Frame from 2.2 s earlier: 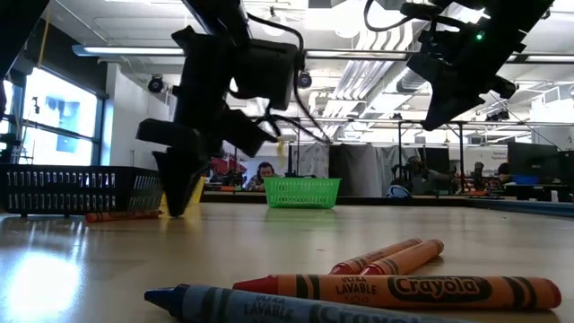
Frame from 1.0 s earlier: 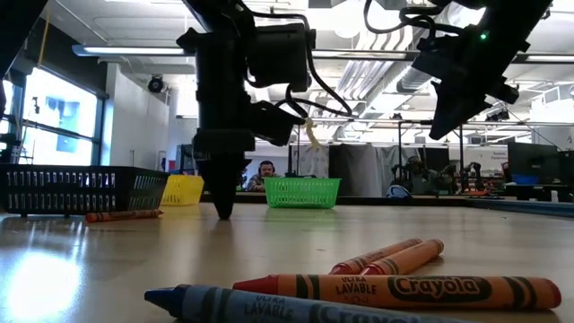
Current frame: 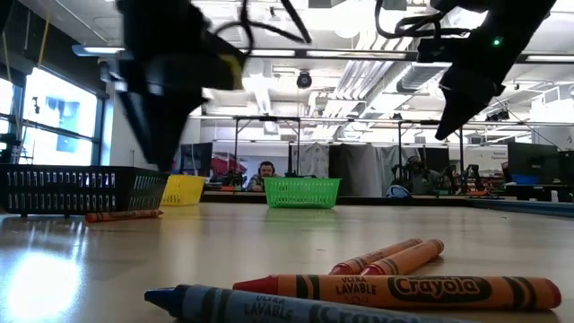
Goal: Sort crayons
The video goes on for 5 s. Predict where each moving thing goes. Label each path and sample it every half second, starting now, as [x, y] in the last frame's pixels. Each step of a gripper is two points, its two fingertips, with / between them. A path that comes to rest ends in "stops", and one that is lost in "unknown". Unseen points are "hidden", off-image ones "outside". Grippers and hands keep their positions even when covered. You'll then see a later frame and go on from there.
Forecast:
orange crayon: [124, 215] [124, 215] [124, 215] [124, 215] [124, 215] [124, 215] [125, 215] [126, 214] [139, 194] [157, 138] [106, 135]
robot's left gripper: [154, 163]/[165, 170] [80, 154]/[97, 164] [86, 182]/[106, 192] [92, 203]/[114, 212] [99, 212]/[118, 220] [100, 221]/[111, 225] [99, 231]/[110, 235] [98, 237]/[99, 237] [136, 199]/[136, 199] [128, 127]/[128, 127] [73, 135]/[73, 135]

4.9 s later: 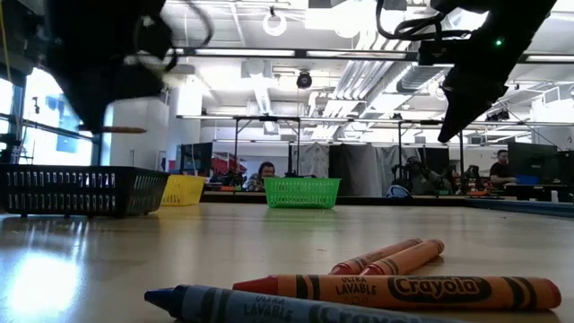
orange crayon: [112, 129] [82, 159] hidden hidden hidden hidden hidden hidden hidden hidden hidden
robot's left gripper: [89, 130]/[89, 130] [60, 159]/[60, 159] [60, 157]/[64, 162] [118, 126]/[124, 130] outside outside outside outside outside outside outside

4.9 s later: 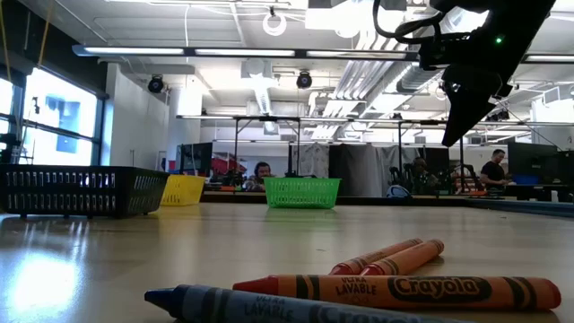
blue crayon: hidden hidden hidden hidden [224, 35] [209, 57] [200, 87] [195, 115] [181, 139] hidden hidden
robot's left gripper: outside outside outside [250, 25]/[250, 25] [236, 27]/[236, 27] [217, 37]/[217, 37] [208, 80]/[208, 80] [201, 109]/[201, 109] [187, 131]/[187, 131] [175, 150]/[176, 150] [173, 151]/[178, 150]
robot's right gripper: [447, 145]/[447, 145] [447, 145]/[447, 145] [448, 146]/[448, 146] [448, 146]/[448, 146] [446, 145]/[446, 145] [443, 143]/[443, 143] [427, 129]/[427, 129] [420, 116]/[420, 116] [426, 114]/[426, 114] [436, 116]/[436, 116] [435, 124]/[435, 124]

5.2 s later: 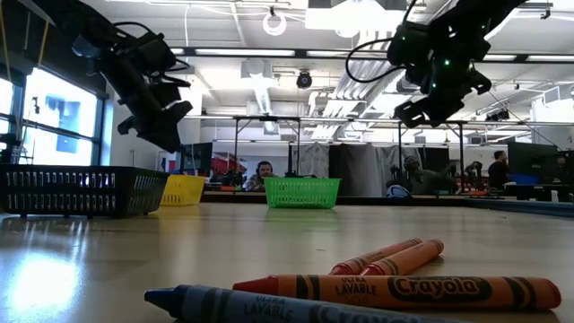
robot's left gripper: [176, 151]/[181, 150] [179, 150]/[185, 150] [164, 148]/[170, 149] [161, 151]/[168, 153] [166, 156]/[173, 157] [199, 155]/[204, 152] [243, 102]/[245, 95] [247, 88]/[250, 79] [245, 85]/[248, 75] [260, 94]/[262, 81] [13, 104]/outside
robot's right gripper: [434, 125]/[434, 125] [429, 129]/[429, 129] [411, 147]/[411, 147] [407, 151]/[407, 151] [407, 151]/[407, 151] [407, 151]/[407, 151] [391, 141]/[391, 141] [384, 145]/[384, 145] [429, 145]/[429, 145] [418, 128]/[418, 129] [456, 148]/[456, 148]

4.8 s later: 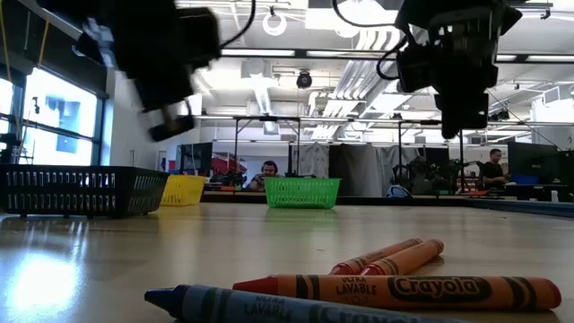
robot's left gripper: [189, 89]/[184, 66] outside outside outside outside outside outside outside outside outside [118, 145]/[118, 145]
robot's right gripper: [448, 137]/[448, 137] [457, 151]/[457, 151] [452, 154]/[452, 154] [451, 153]/[451, 153] [447, 154]/[447, 154] [445, 153]/[445, 153] [439, 151]/[439, 151] [438, 152]/[438, 152] [433, 151]/[433, 151] stops

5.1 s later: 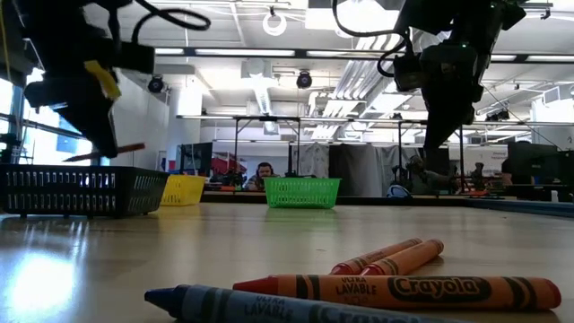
robot's left gripper: [114, 154]/[114, 154] [109, 160]/[109, 163] [162, 120]/[161, 123] [235, 62]/[237, 59] [236, 61]/[238, 59] [232, 64]/[233, 64] [232, 65]/[232, 64] [224, 71]/[223, 71] stops
robot's right gripper: [430, 151]/[430, 151] [430, 152]/[430, 152] [434, 153]/[434, 153] [523, 164]/[523, 164] outside outside outside outside outside outside outside

